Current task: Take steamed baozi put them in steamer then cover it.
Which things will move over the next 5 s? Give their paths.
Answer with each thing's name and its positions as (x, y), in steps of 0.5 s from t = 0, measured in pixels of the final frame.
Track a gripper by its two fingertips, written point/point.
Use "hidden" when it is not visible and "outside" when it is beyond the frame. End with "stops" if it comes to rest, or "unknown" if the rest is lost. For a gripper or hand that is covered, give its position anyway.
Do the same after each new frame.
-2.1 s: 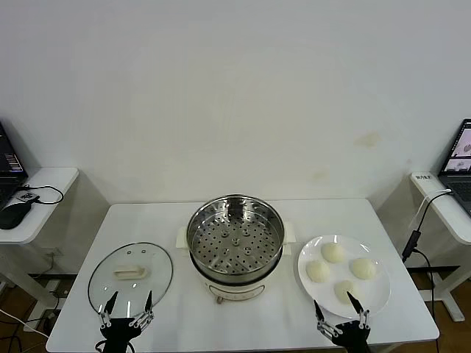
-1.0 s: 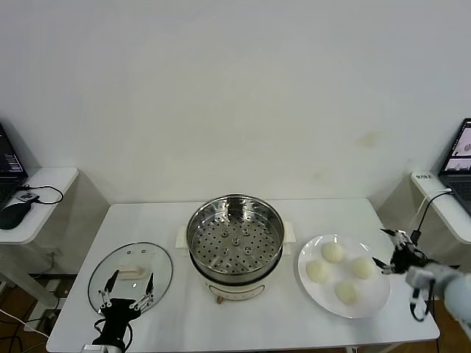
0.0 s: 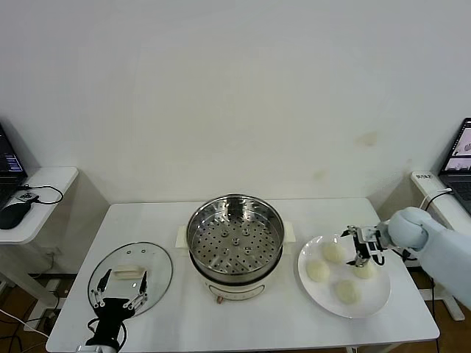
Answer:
white baozi: (333, 252) (333, 252) (333, 251) (330, 237) (323, 204) (263, 188) (238, 208) (232, 215) stops
robot's left gripper: (109, 270)/(143, 272) (103, 268)/(138, 270) (101, 268)/(136, 269) (100, 268)/(135, 269) (101, 265)/(136, 267) (96, 263)/(132, 264) (92, 260)/(128, 261) (93, 260)/(129, 260) (93, 259)/(129, 260) (94, 256)/(130, 258) (95, 255)/(131, 258)
robot's right gripper: (340, 240)/(345, 265) (332, 241)/(337, 266) (331, 244)/(336, 263) (335, 234)/(339, 252) (308, 186)/(314, 205) (246, 186)/(258, 204) (226, 208)/(242, 220) (226, 216)/(244, 224) (226, 206)/(249, 219) (271, 185)/(285, 212) (326, 222)/(335, 252)

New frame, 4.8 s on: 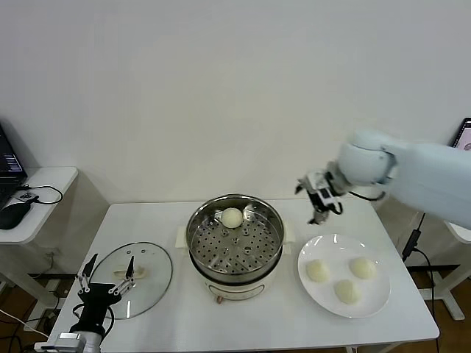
white baozi: (318, 271) (318, 271) (318, 271) (318, 271) (318, 271) (320, 268) (324, 246) (300, 202) (245, 203) (231, 216) (216, 230)
robot's left gripper: (95, 255)/(130, 257) (93, 255)/(129, 257) (88, 259)/(124, 260) (83, 260)/(119, 261) (81, 260)/(118, 261) (81, 260)/(118, 261) (82, 257)/(119, 258) (79, 254)/(117, 255) stops
robot's right gripper: (310, 206)/(319, 235) (333, 243)/(343, 273) (330, 256)/(340, 284) (322, 258)/(331, 285) (316, 261)/(324, 286) (319, 264)/(324, 282) (328, 232)/(332, 251) (290, 188)/(292, 208) (233, 200)/(235, 220) (214, 222)/(214, 241) (211, 225)/(213, 252)

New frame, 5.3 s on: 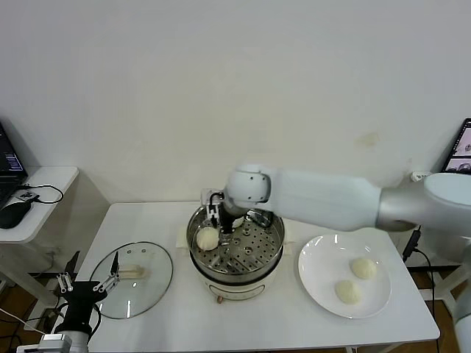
white baozi: (347, 292) (347, 292) (347, 292) (347, 292) (347, 292) (349, 292) (349, 287) (329, 238) (290, 209) (248, 231) (234, 254)
robot's left gripper: (77, 252)/(115, 252) (83, 249)/(121, 251) (89, 250)/(126, 251) (88, 252)/(125, 253) (85, 255)/(121, 255) (84, 255)/(121, 256) (84, 254)/(121, 255) (86, 252)/(123, 253) (81, 251)/(118, 252) (78, 252)/(116, 252) (77, 253)/(115, 252)
robot's right gripper: (222, 216)/(225, 243) (278, 206)/(286, 235) (338, 236)/(349, 266) (351, 261)/(362, 292) (347, 273)/(357, 302) (346, 281)/(355, 308) (347, 281)/(353, 299) (337, 224)/(341, 242) (278, 197)/(284, 215) (239, 230)/(251, 245) (226, 253)/(243, 264)

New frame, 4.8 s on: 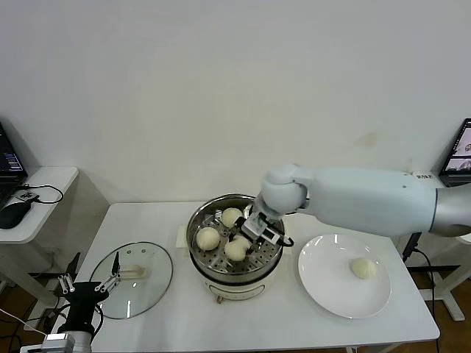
white baozi: (236, 250) (232, 260) stops
white baozi: (363, 268) (363, 268) (363, 268) (363, 268) (363, 268) (363, 268) (363, 268) (363, 262) (347, 224) (298, 198) (261, 209)
robot's left gripper: (77, 253)/(115, 252) (76, 253)/(114, 252) (77, 250)/(115, 250) (84, 249)/(121, 250) (87, 249)/(124, 252) (83, 252)/(121, 253) (79, 252)/(117, 253) (77, 250)/(115, 251) (83, 248)/(121, 249) (83, 247)/(121, 248) (78, 247)/(117, 247)
robot's right gripper: (230, 246)/(245, 258) (223, 256)/(242, 267) (240, 218)/(263, 239) (322, 207)/(332, 236) (363, 241)/(370, 270) (370, 254)/(375, 281) (364, 256)/(369, 282) (363, 256)/(366, 275) (349, 216)/(351, 236) (292, 184)/(293, 204) (264, 203)/(263, 223)

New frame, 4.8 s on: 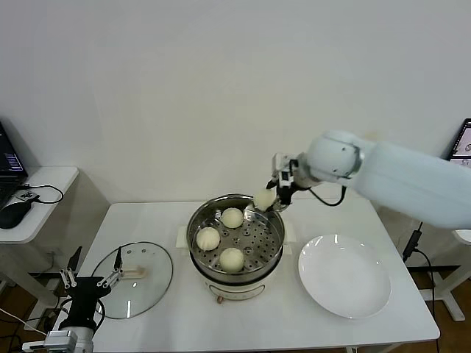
white baozi: (265, 199) (254, 223) (252, 229) (251, 233) stops
robot's left gripper: (79, 247)/(118, 247) (75, 247)/(114, 246) (74, 247)/(113, 247) (73, 247)/(112, 246) (77, 246)/(116, 246) (88, 250)/(125, 252) (85, 244)/(116, 256) (110, 261)/(123, 279) (118, 260)/(126, 278) (121, 248)/(128, 266) (122, 245)/(128, 260)
robot's right gripper: (267, 193)/(267, 213) (258, 216)/(257, 235) (254, 225)/(253, 245) (257, 214)/(255, 242) (277, 185)/(267, 213) (297, 157)/(274, 181) (398, 199)/(363, 205) (449, 234)/(408, 233) (452, 248)/(410, 245) (444, 255)/(403, 252) (435, 257)/(395, 255)

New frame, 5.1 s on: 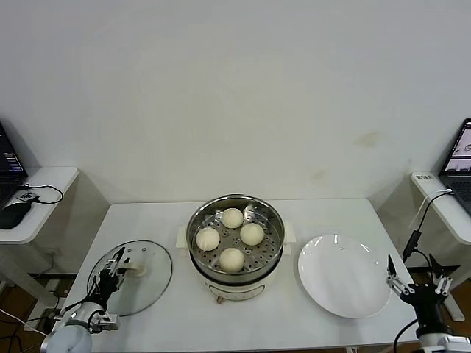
glass lid with cream handle: (130, 278) (125, 273) (118, 254) (131, 235) (176, 226) (211, 221) (227, 226) (233, 231) (234, 232) stops
robot's left gripper: (123, 246)/(128, 259) (122, 249)/(123, 251) (105, 237)/(106, 239) (118, 206)/(119, 208) (166, 198)/(168, 200) (205, 190)/(205, 192) (224, 197)/(225, 199) (231, 203)/(231, 205) (235, 204)/(235, 206) (236, 206)/(236, 208) (232, 200)/(234, 212)
robot's right gripper: (433, 257)/(394, 255) (428, 256)/(389, 255) (421, 255)/(383, 256) (411, 258)/(374, 259) (402, 266)/(365, 266) (395, 269)/(359, 270) (388, 271)/(353, 273) (382, 272)/(347, 274) (379, 272)/(345, 275) (377, 272)/(343, 275) (374, 272)/(341, 276)

